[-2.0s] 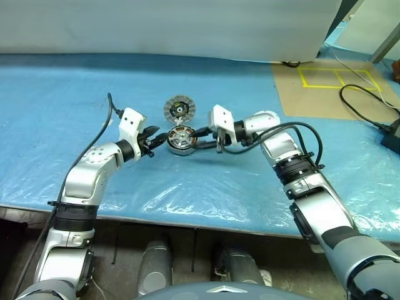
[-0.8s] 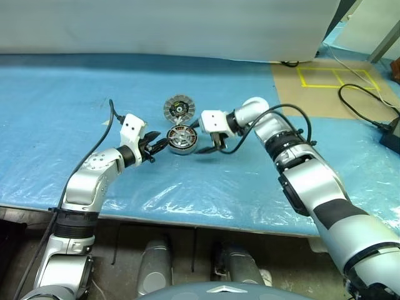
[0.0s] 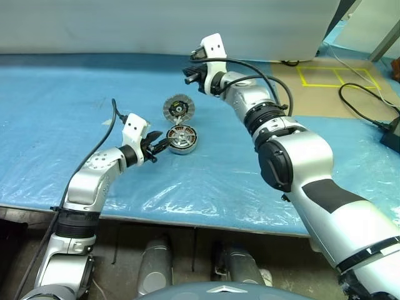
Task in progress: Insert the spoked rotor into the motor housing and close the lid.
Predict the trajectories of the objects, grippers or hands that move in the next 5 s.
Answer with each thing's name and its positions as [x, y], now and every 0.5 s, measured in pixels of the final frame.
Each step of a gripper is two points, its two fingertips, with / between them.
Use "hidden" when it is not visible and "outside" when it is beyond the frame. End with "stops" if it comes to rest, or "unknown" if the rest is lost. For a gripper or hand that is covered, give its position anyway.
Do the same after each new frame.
round gray motor lid: [179, 109] [179, 109] [181, 108] [178, 108] [176, 108] [175, 108] [172, 111] [171, 114] [170, 114] stops
left gripper: [163, 133]/[173, 139] [166, 134]/[176, 140] [168, 134]/[177, 141] [169, 136]/[178, 142] [159, 136]/[169, 143] [156, 136]/[166, 144] [159, 135]/[169, 142] [160, 133]/[169, 140] stops
right gripper: [184, 75]/[182, 70] [180, 95]/[179, 88] [178, 105]/[178, 100] [186, 144]/[182, 130] [190, 162]/[183, 143] [186, 157]/[181, 137] [184, 153]/[182, 134] [179, 160]/[178, 150] [183, 166]/[178, 152] [188, 165]/[182, 148] [189, 161]/[185, 141]

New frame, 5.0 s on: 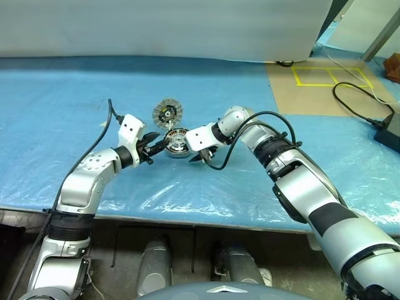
round metal motor housing: [179, 143] [179, 144] [175, 149] [171, 150] stops
spoked rotor: [179, 141] [179, 142] [175, 146] [171, 148] stops
left gripper: [161, 134]/[171, 140] [163, 135]/[172, 141] [165, 135]/[175, 141] [165, 135]/[175, 142] [160, 133]/[169, 140] [148, 128]/[157, 136] [142, 127]/[152, 134] [141, 127]/[152, 134] [145, 126]/[155, 133] stops
right gripper: [189, 161]/[185, 141] [186, 156]/[183, 137] [178, 160]/[176, 148] [170, 165]/[169, 158] [173, 152]/[174, 146] [186, 115]/[189, 111] [181, 98]/[192, 92] [167, 93]/[184, 82] [169, 95]/[179, 90] [167, 105]/[173, 101] [164, 124]/[167, 120]

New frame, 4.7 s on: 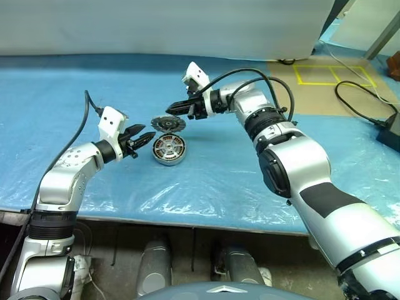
round gray motor lid: [168, 123] [169, 118] [169, 118] [168, 119] [172, 131] [174, 139] [176, 142] [178, 144] stops
left gripper: [146, 126]/[156, 133] [147, 127]/[157, 134] [151, 127]/[161, 134] [151, 129]/[161, 136] [152, 128]/[162, 135] [156, 137]/[164, 144] [152, 141]/[159, 149] [148, 144]/[155, 154] [150, 144]/[157, 155] stops
right gripper: [166, 111]/[170, 107] [162, 133]/[166, 128] [163, 96]/[168, 93] [162, 99]/[166, 96] [161, 127]/[164, 123] [164, 133]/[167, 129] [161, 123]/[164, 120] [158, 114]/[161, 111] [171, 139]/[176, 126] [171, 150]/[178, 128] [172, 156]/[178, 132]

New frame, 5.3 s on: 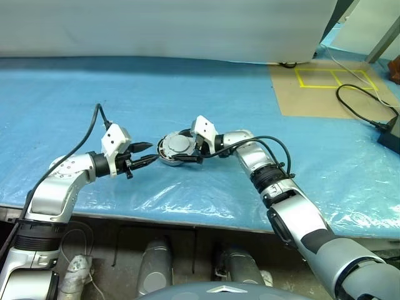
round metal motor housing: [173, 150] [170, 147] [168, 144] [169, 141] [169, 134] [168, 131] [168, 130] [169, 130] [174, 132] [189, 158] [193, 166]
round gray motor lid: [179, 144] [175, 143] [172, 141] [173, 136] [173, 130] [172, 127] [171, 126] [172, 126] [179, 128] [195, 152] [197, 159]
spoked rotor: [173, 148] hidden hidden hidden hidden hidden hidden hidden [176, 131] [189, 155] hidden
left gripper: [153, 144]/[159, 156] [152, 144]/[159, 155] [151, 144]/[159, 154] [151, 144]/[159, 154] [150, 144]/[157, 153] [149, 142]/[157, 152] stops
right gripper: [171, 156]/[177, 133] [169, 150]/[177, 131] [166, 144]/[176, 129] [167, 140]/[177, 124] [165, 132]/[175, 118] [164, 129]/[174, 115] [162, 127]/[173, 114] [164, 127]/[176, 114] [172, 132]/[183, 117] [192, 157]/[196, 139] [194, 165]/[197, 146]

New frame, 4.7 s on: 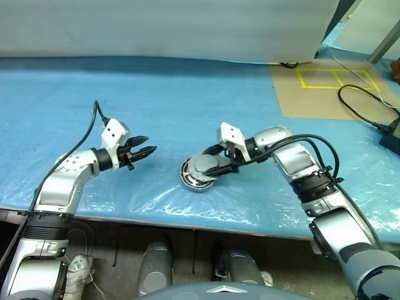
round metal motor housing: [198, 174] [190, 160] [187, 152] [181, 146] [176, 142] [171, 138] [173, 139] [174, 139] [174, 140] [179, 144] [181, 153]
round gray motor lid: [204, 167] [193, 154] [188, 146] [182, 141] [177, 136] [171, 131] [173, 134] [174, 135] [174, 136] [179, 141] [181, 150]
spoked rotor: [198, 172] hidden hidden hidden hidden [171, 136] hidden hidden hidden hidden hidden
right gripper: [203, 173]/[202, 153] [189, 160]/[193, 142] [181, 148]/[191, 133] [175, 142]/[187, 128] [168, 137]/[182, 123] [161, 131]/[177, 119] [164, 135]/[178, 122] [165, 137]/[178, 124] [166, 140]/[178, 126] [171, 145]/[184, 129] [173, 154]/[181, 137]

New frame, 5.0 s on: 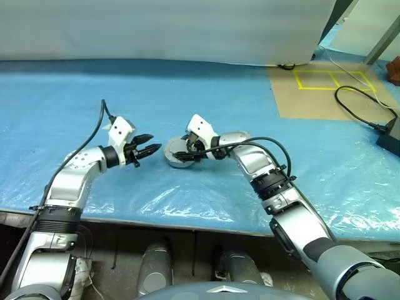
left gripper: [154, 136]/[162, 144] [178, 134]/[186, 144] [177, 141]/[182, 148] [177, 147]/[180, 151] [179, 148]/[181, 150] [178, 146]/[180, 149] [172, 149]/[175, 151] [166, 150]/[168, 152] stops
right gripper: [173, 154]/[181, 137] [171, 157]/[181, 140] [169, 158]/[179, 141] [169, 159]/[179, 141] [172, 160]/[182, 139] [185, 160]/[194, 140] [191, 159]/[201, 148] [190, 158]/[201, 151] [186, 158]/[198, 152] [185, 156]/[197, 154] [182, 152]/[194, 156]

